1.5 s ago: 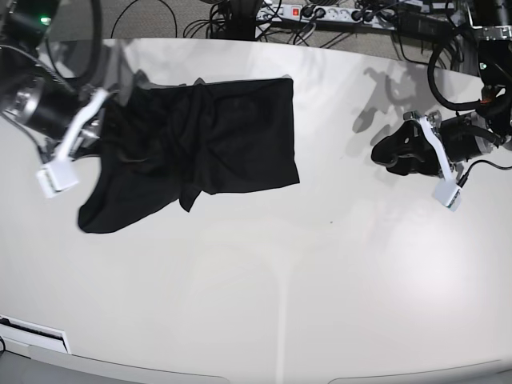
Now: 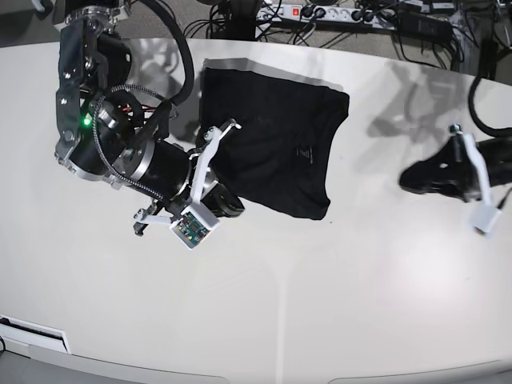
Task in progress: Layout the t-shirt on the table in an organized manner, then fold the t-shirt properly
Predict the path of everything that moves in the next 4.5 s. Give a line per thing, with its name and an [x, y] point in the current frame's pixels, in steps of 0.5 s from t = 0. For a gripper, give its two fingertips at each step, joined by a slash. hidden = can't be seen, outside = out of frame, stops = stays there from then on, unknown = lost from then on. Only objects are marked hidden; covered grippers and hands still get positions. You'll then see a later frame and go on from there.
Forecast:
black t-shirt: [270, 135] [269, 145] [268, 155] [267, 166] [269, 170] stops
robot's left gripper: [409, 184]/[409, 184] [300, 104]/[300, 104] [316, 87]/[316, 87] [337, 161]/[337, 161] [334, 205]/[334, 205] [351, 222]/[351, 222] [373, 150]/[372, 149] [391, 23]/[391, 22] outside outside
robot's right gripper: [247, 207]/[246, 208] [222, 217]/[221, 217] [216, 203]/[215, 204] [219, 171]/[218, 172] [223, 147]/[222, 148] [201, 155]/[200, 156] [195, 116]/[194, 117] [149, 23]/[148, 24] outside outside

